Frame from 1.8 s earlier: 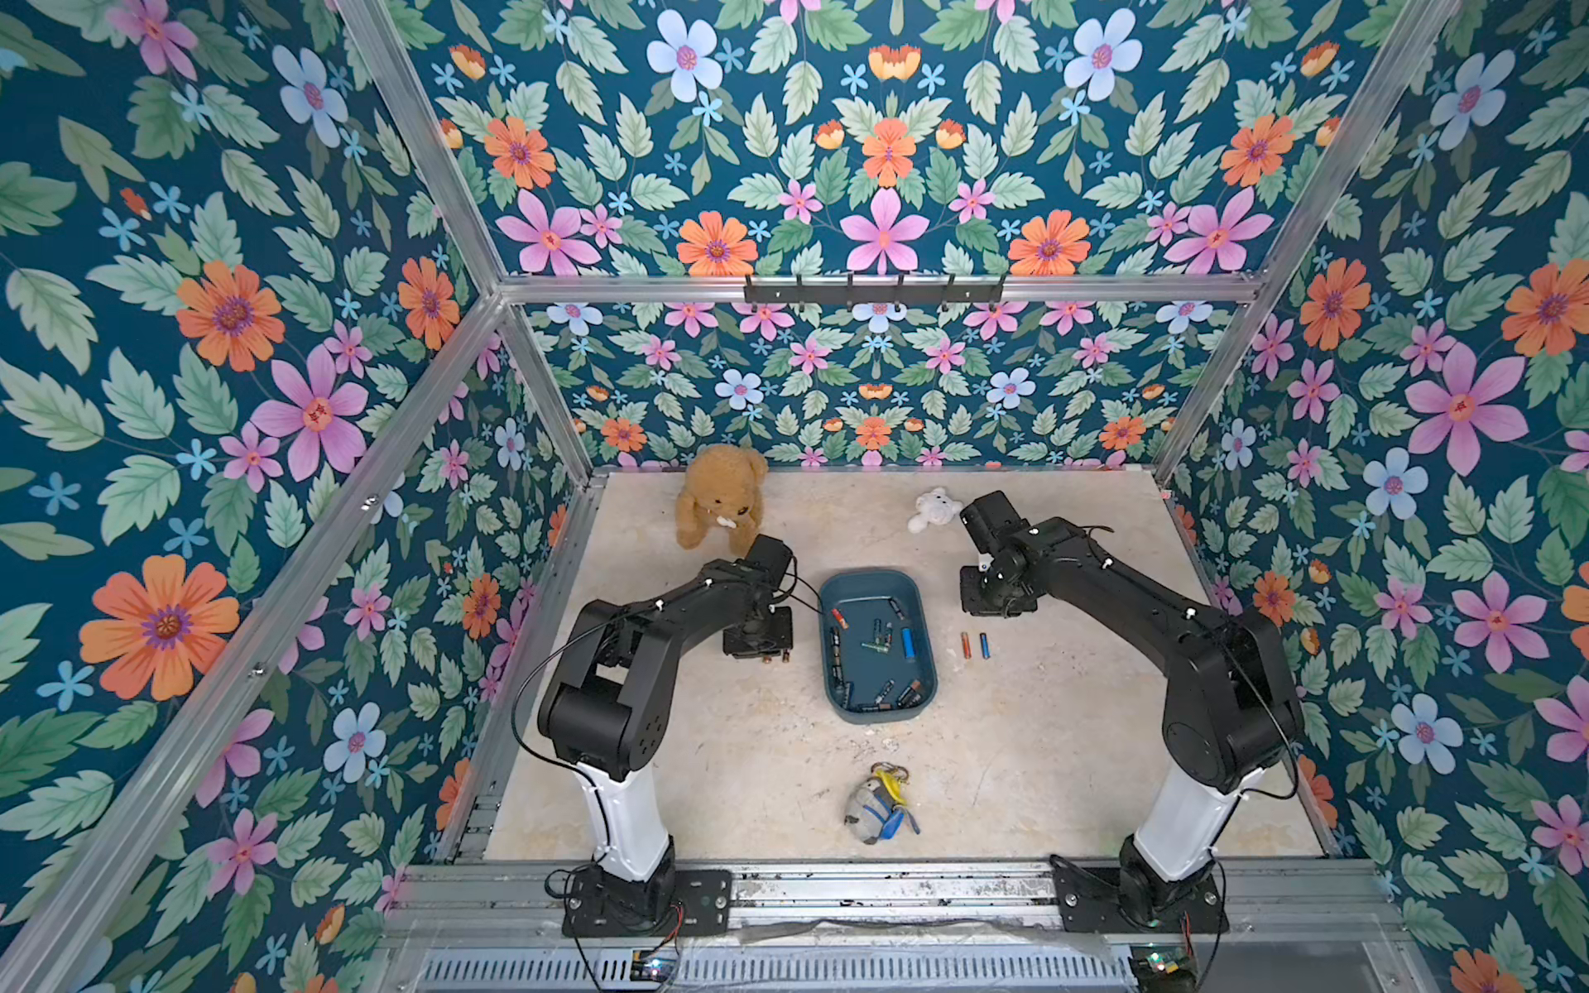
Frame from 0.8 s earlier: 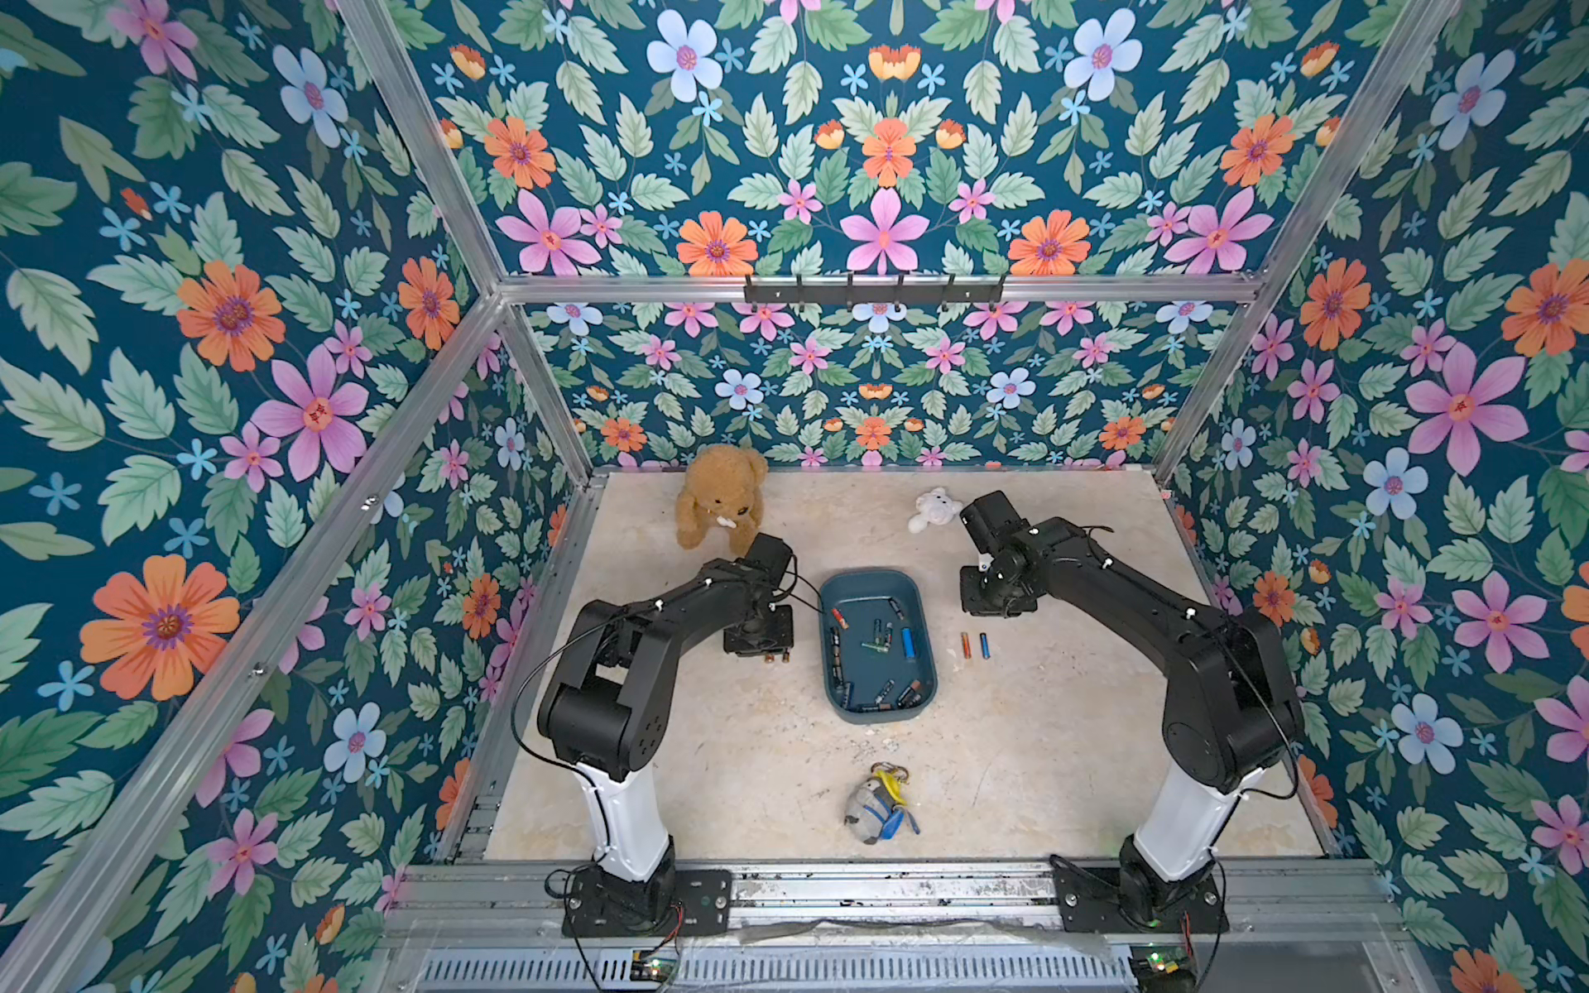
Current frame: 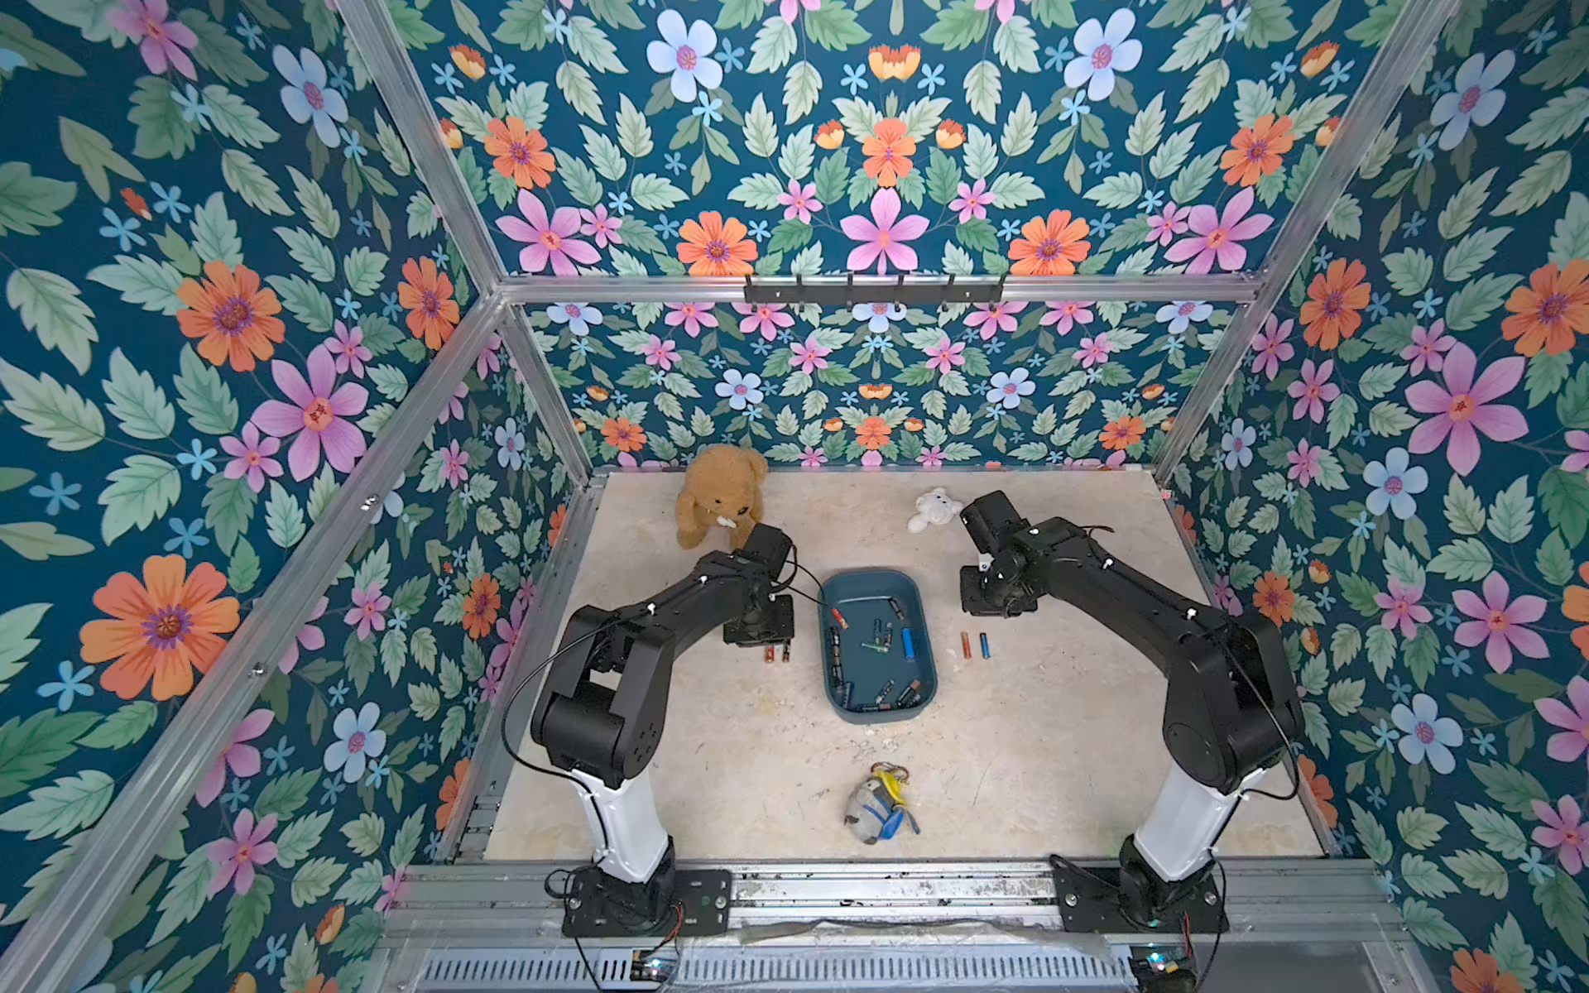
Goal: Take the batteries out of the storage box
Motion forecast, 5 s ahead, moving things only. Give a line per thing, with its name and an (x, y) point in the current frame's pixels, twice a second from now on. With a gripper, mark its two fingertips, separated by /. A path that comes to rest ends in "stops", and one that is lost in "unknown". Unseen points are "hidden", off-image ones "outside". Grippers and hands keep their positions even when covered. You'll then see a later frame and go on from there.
blue battery: (906, 643) (906, 643) (906, 643) (906, 643) (906, 643) (906, 643) (906, 643) hidden hidden hidden (981, 618)
right gripper: (983, 611)/(1001, 611) (958, 601)/(976, 598) (927, 608)/(944, 606) (913, 621)/(930, 618) (903, 633)/(920, 631) (899, 640)/(916, 638) (899, 643)/(914, 640) (901, 643)/(911, 640) (903, 630)/(913, 628) (919, 613)/(929, 610) (957, 612)/(967, 611)

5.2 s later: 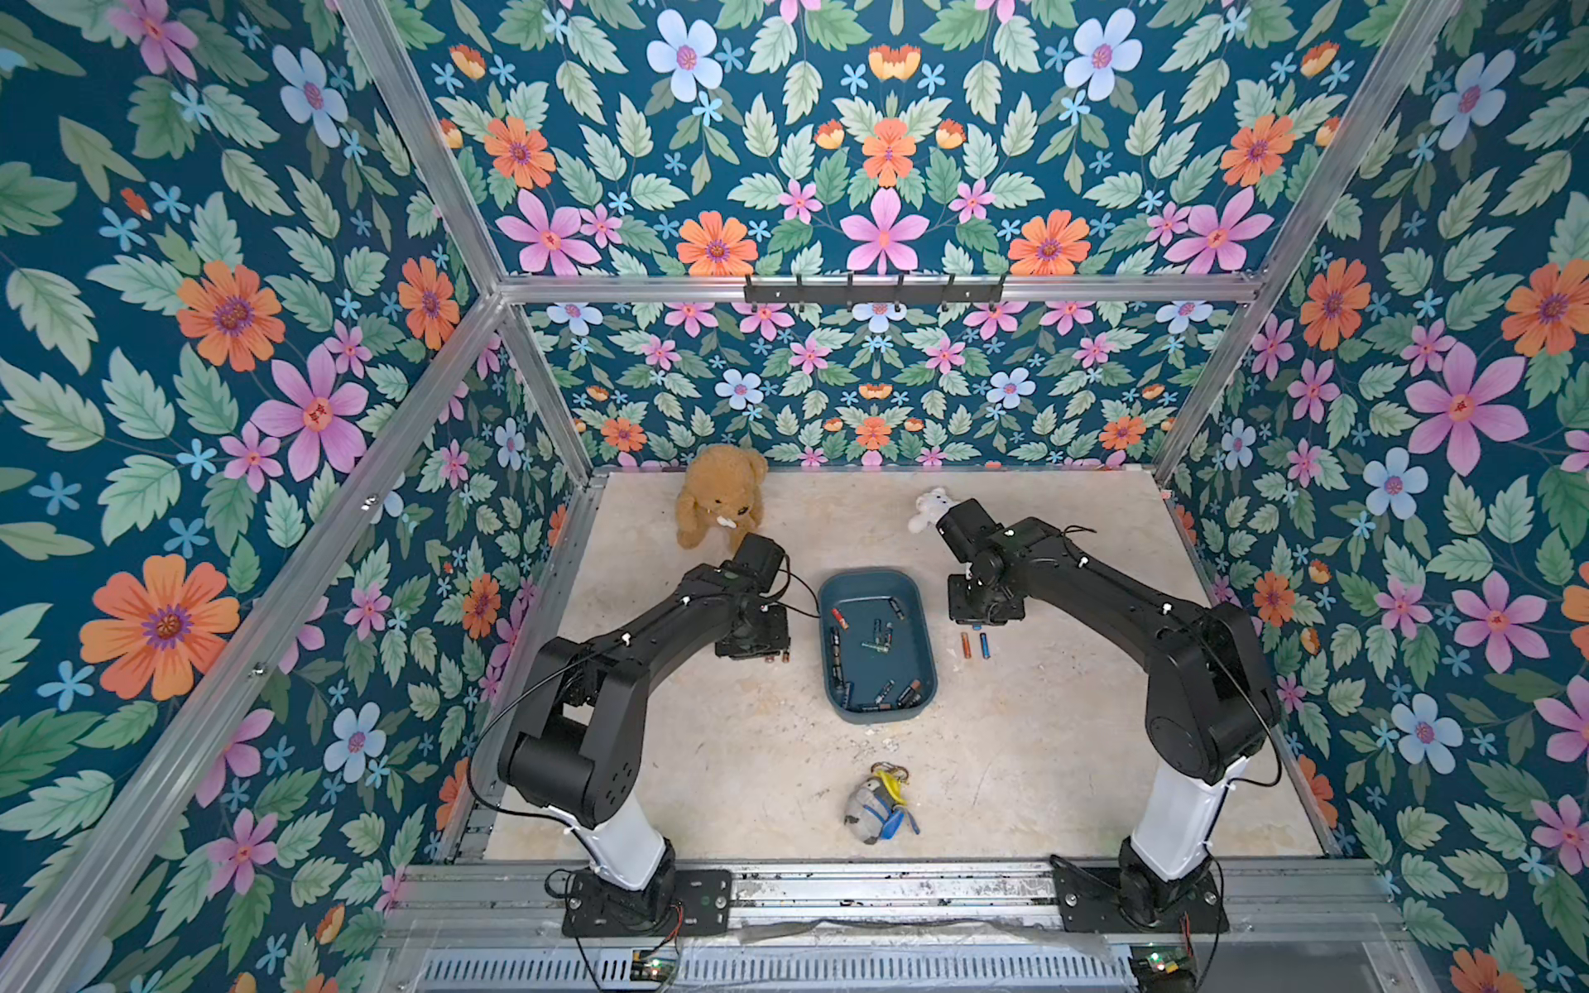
blue battery: (981, 618) (1003, 636) stops
left gripper: (752, 653)/(767, 653) (755, 653)/(770, 653) (755, 653)/(770, 653) (755, 655)/(770, 655) (755, 656)/(770, 656) (755, 657)/(770, 657) (755, 658)/(770, 658) (755, 658)/(770, 658) (755, 658)/(770, 658) (760, 640)/(775, 640) (816, 633)/(832, 636)
right gripper: (976, 616)/(986, 616) (998, 633)/(1008, 633) (1003, 643)/(1013, 643) (1001, 643)/(1010, 643) (1000, 644)/(1010, 644) (999, 645)/(1009, 645) (998, 645)/(1008, 645) (997, 645)/(1009, 645) (996, 645)/(1010, 645) (996, 638)/(1013, 638) (1000, 629)/(1018, 629)

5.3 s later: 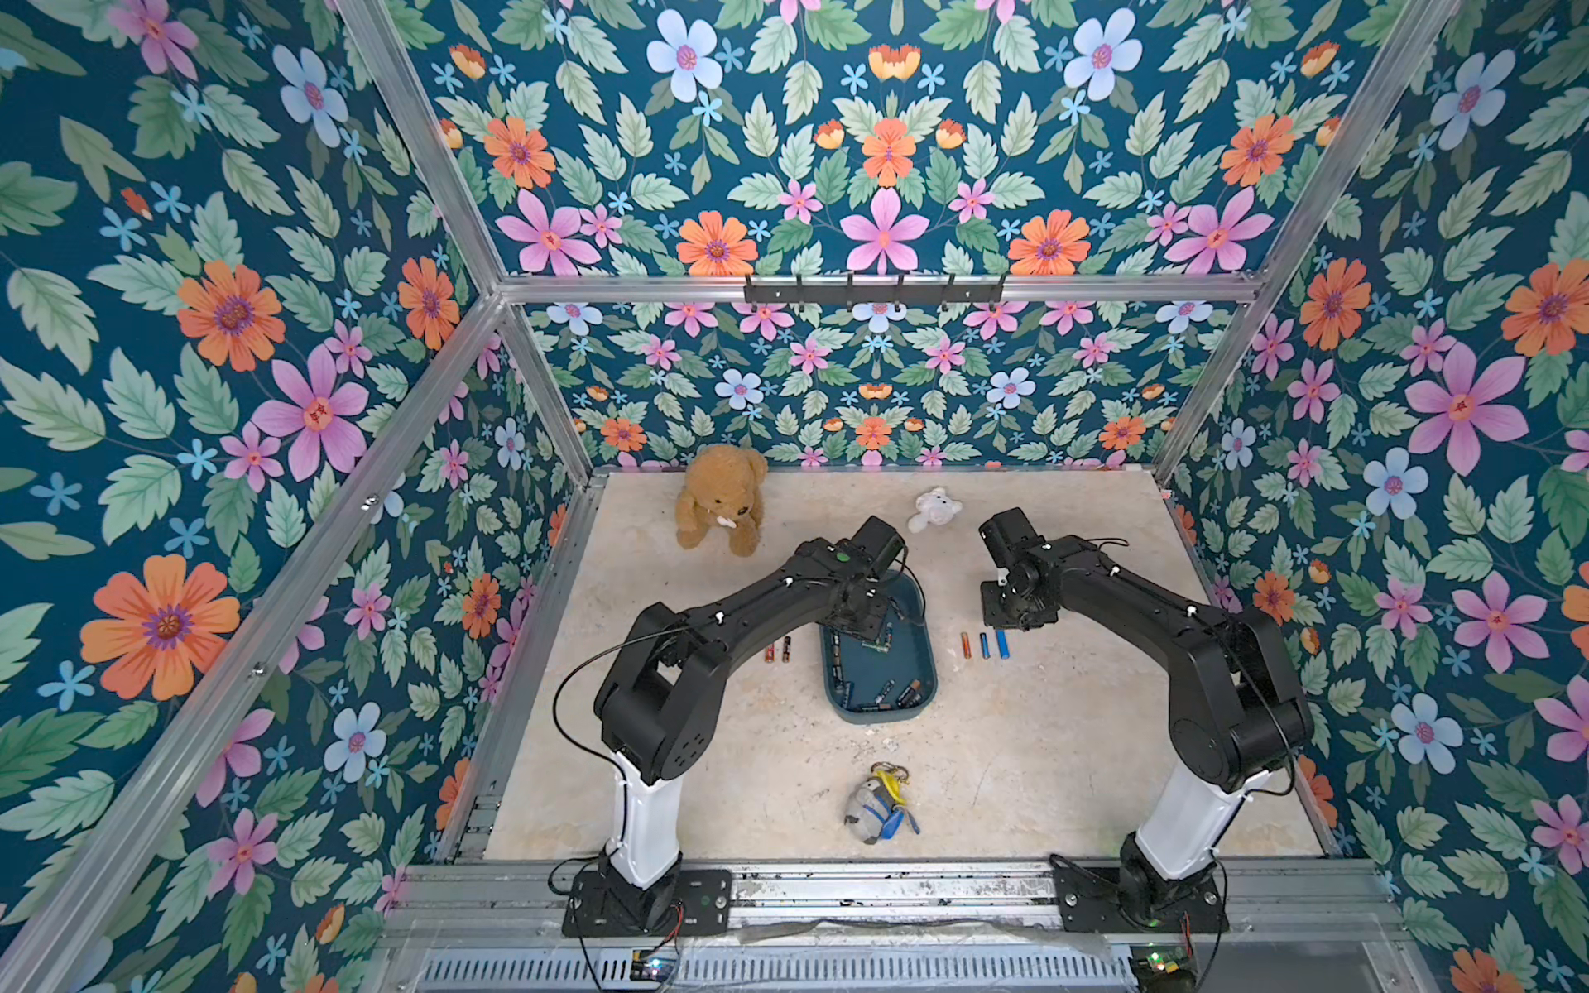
left gripper: (849, 628)/(866, 633) (859, 643)/(874, 650) (862, 646)/(876, 653) (862, 648)/(876, 656) (865, 648)/(877, 658) stops

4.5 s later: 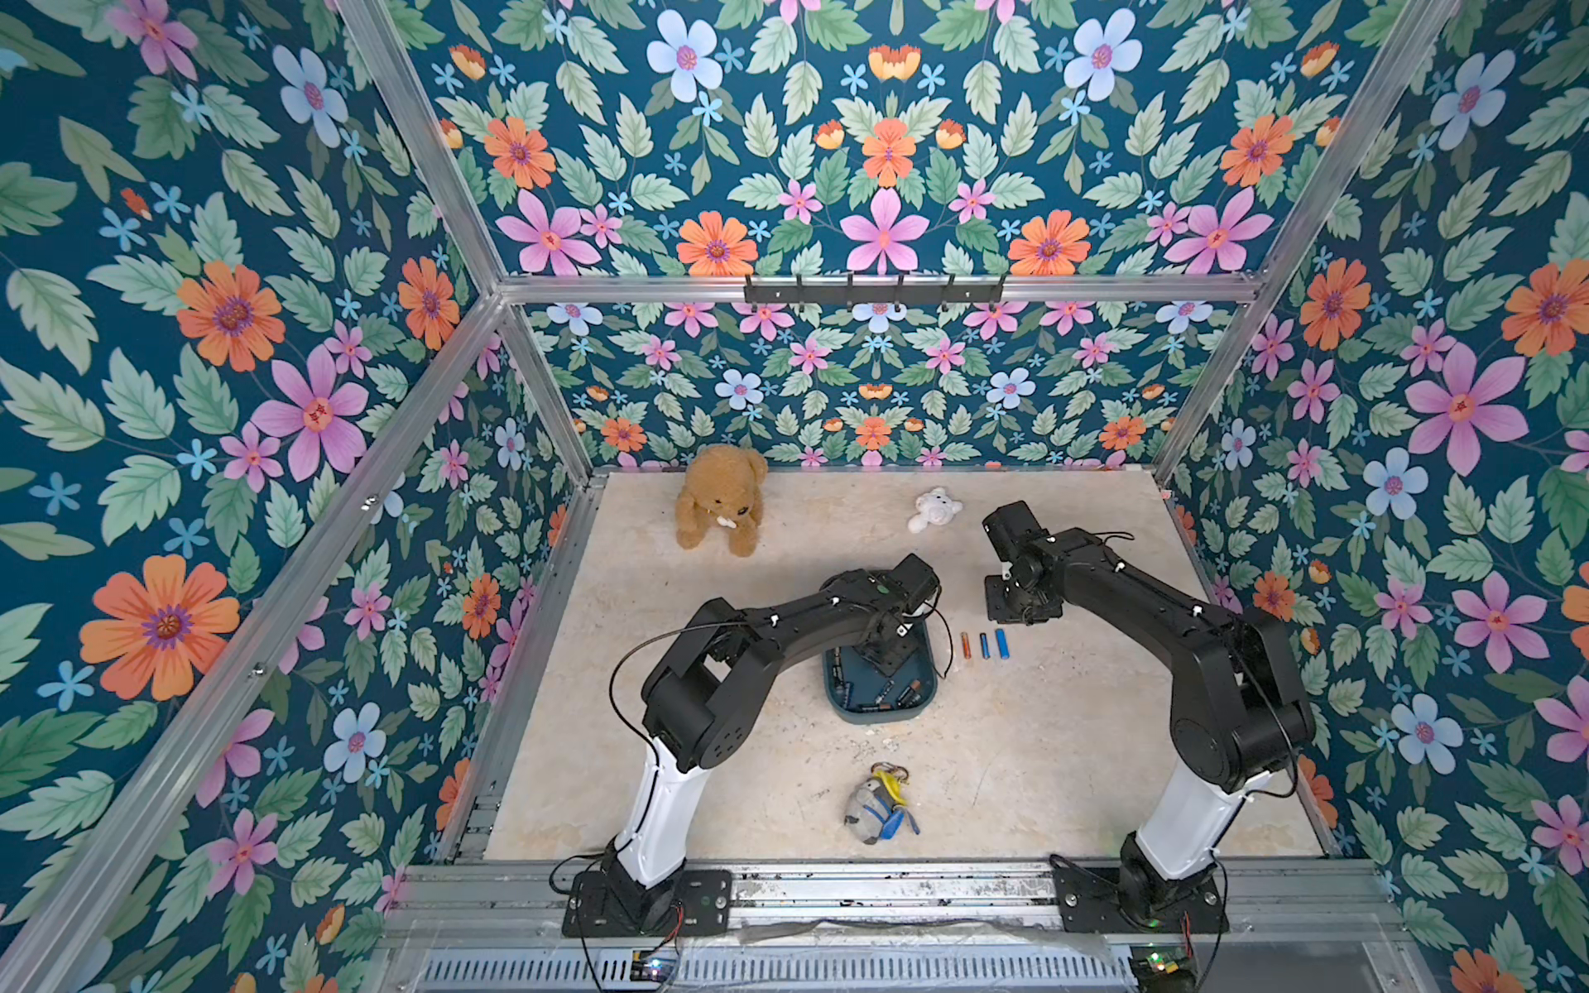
left gripper: (876, 658)/(886, 668) (874, 655)/(884, 665) (878, 653)/(888, 663) (879, 655)/(889, 665) (876, 657)/(886, 667) (874, 661)/(882, 669) (874, 663)/(881, 670) (875, 655)/(883, 663) (841, 639)/(849, 644) (781, 621)/(791, 622) (753, 621)/(763, 621)

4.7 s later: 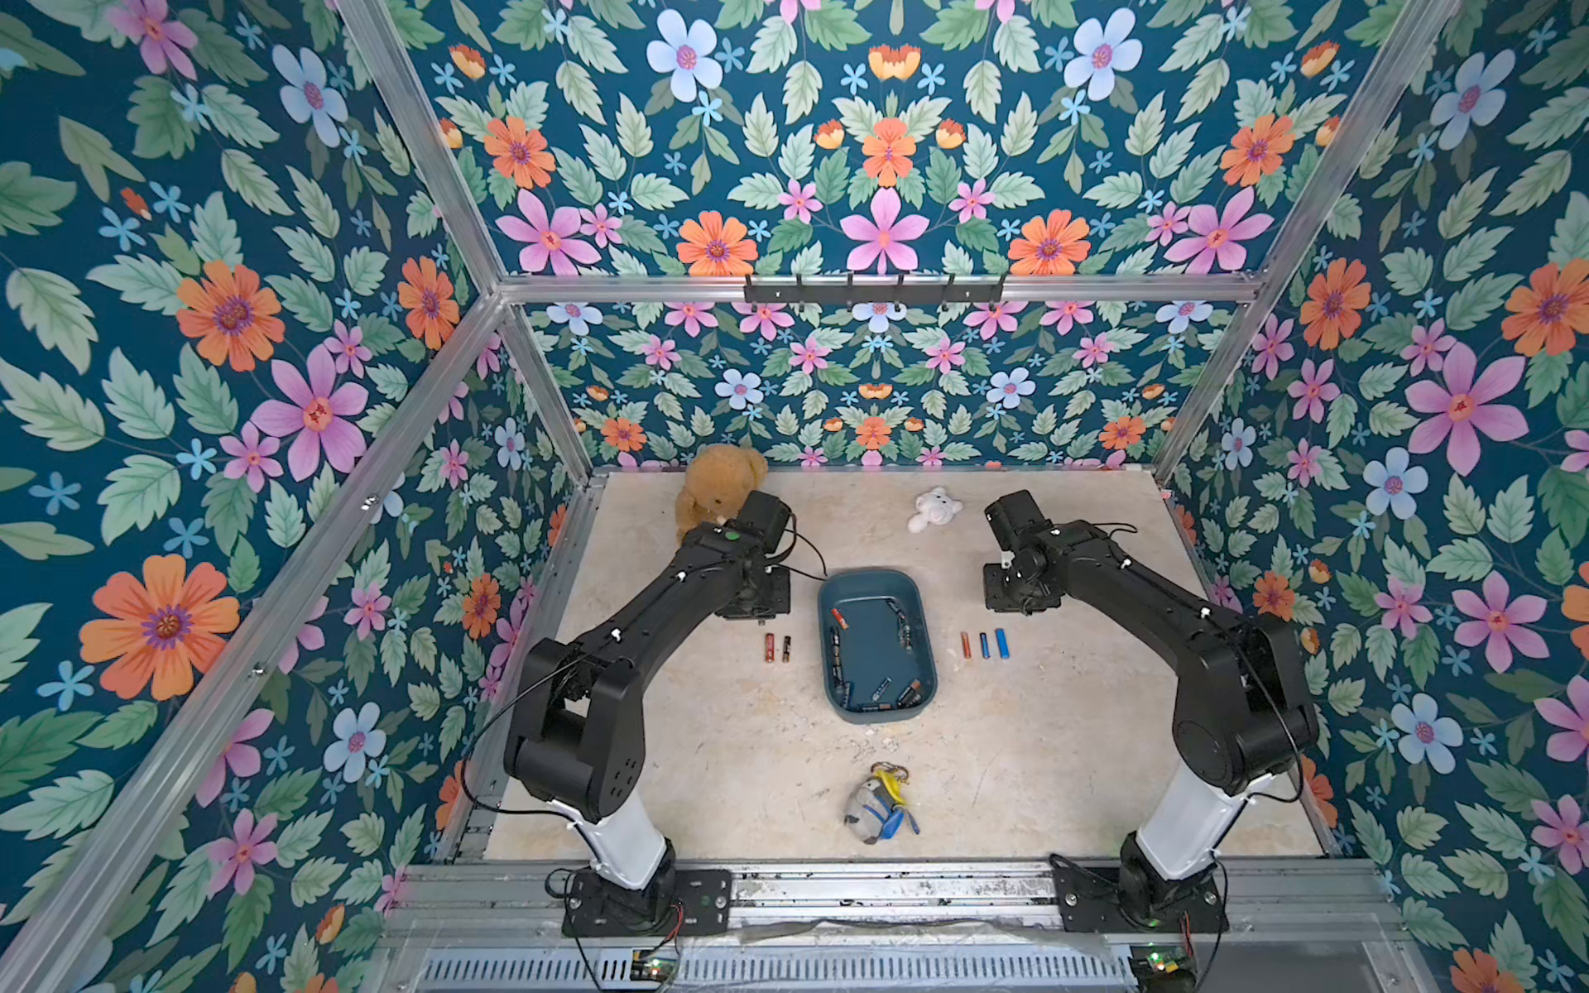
green battery: (762, 616) (756, 628) (749, 640) stops
left gripper: (757, 613)/(767, 613) (751, 627)/(761, 627) (744, 640)/(754, 640) (741, 648)/(751, 648) (744, 649)/(754, 649) (743, 650)/(756, 650) (740, 644)/(757, 644) stops
right gripper: (1006, 608)/(1023, 608) (1006, 608)/(1023, 608) (1006, 608)/(1023, 608) (1006, 608)/(1023, 608) (1006, 608)/(1023, 608) (1006, 608)/(1023, 608) (1006, 608)/(1023, 608) (959, 596)/(977, 593) (910, 595)/(927, 590) (866, 609)/(881, 603) (842, 618)/(856, 611)

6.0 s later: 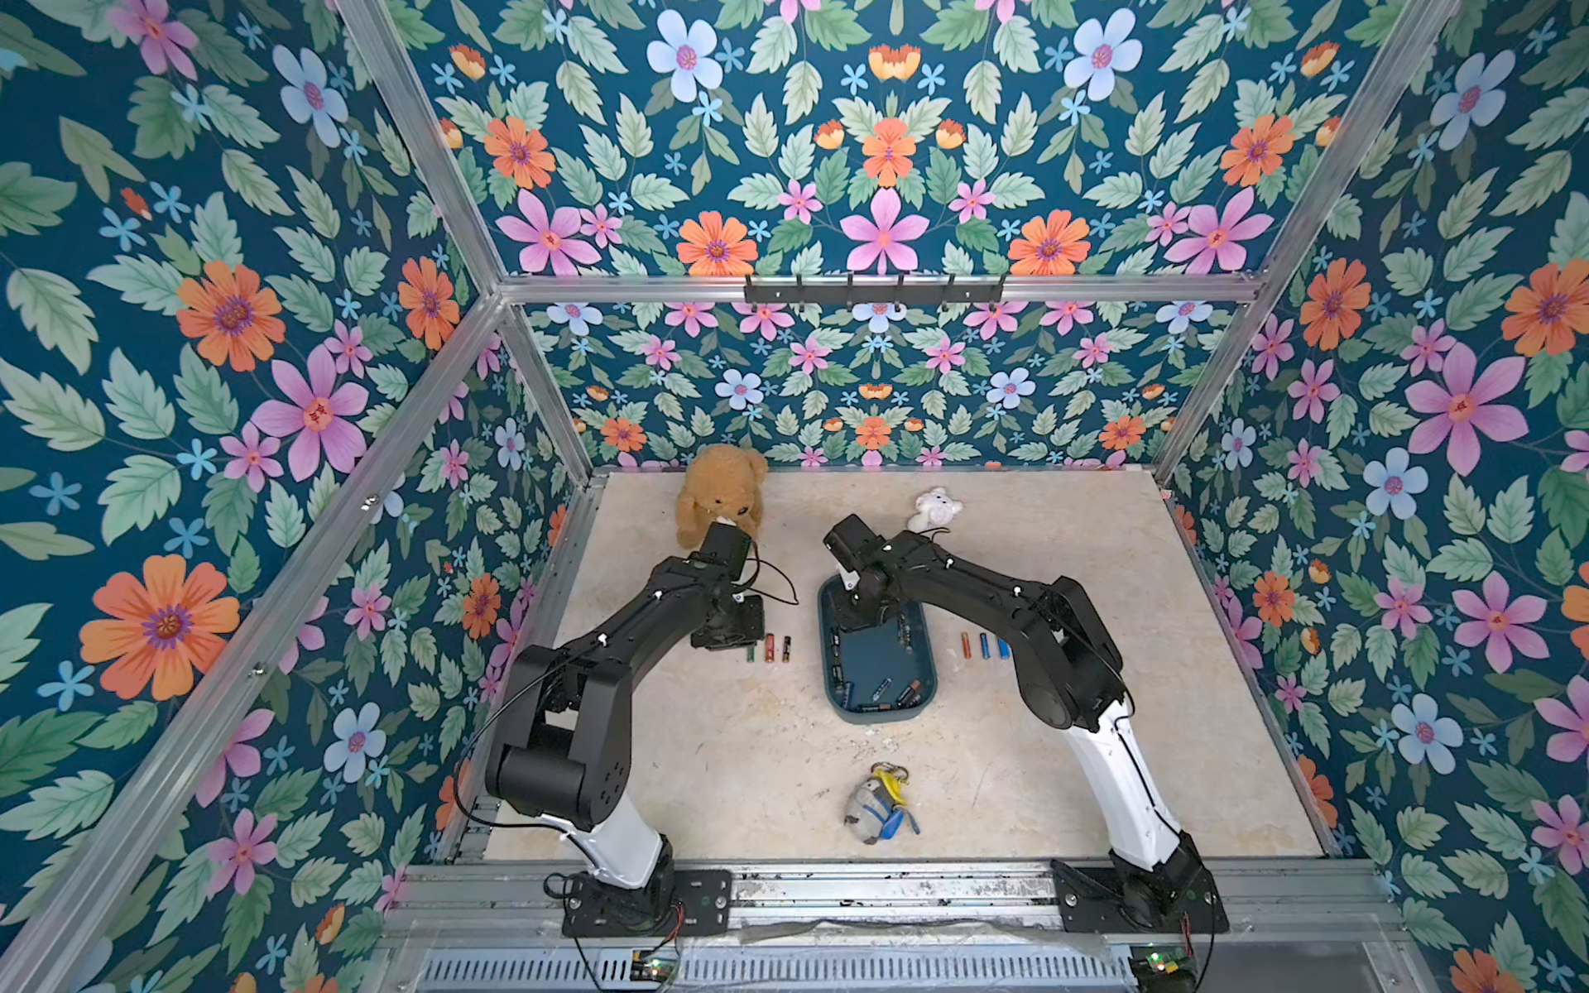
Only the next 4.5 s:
left gripper: (730, 643)/(747, 643) (731, 639)/(749, 639) (734, 636)/(751, 636) (737, 640)/(754, 640) (737, 643)/(755, 643) (738, 643)/(756, 643) (740, 643)/(757, 643) (740, 639)/(757, 639) (758, 618)/(775, 618) (817, 615)/(834, 616)
right gripper: (854, 618)/(864, 613) (922, 607)/(932, 604) (998, 610)/(1008, 609) (1030, 635)/(1040, 635) (1025, 644)/(1035, 644) (1020, 645)/(1030, 645) (1016, 645)/(1026, 645) (1013, 645)/(1029, 645) (1019, 630)/(1036, 630) (1025, 617)/(1043, 617)

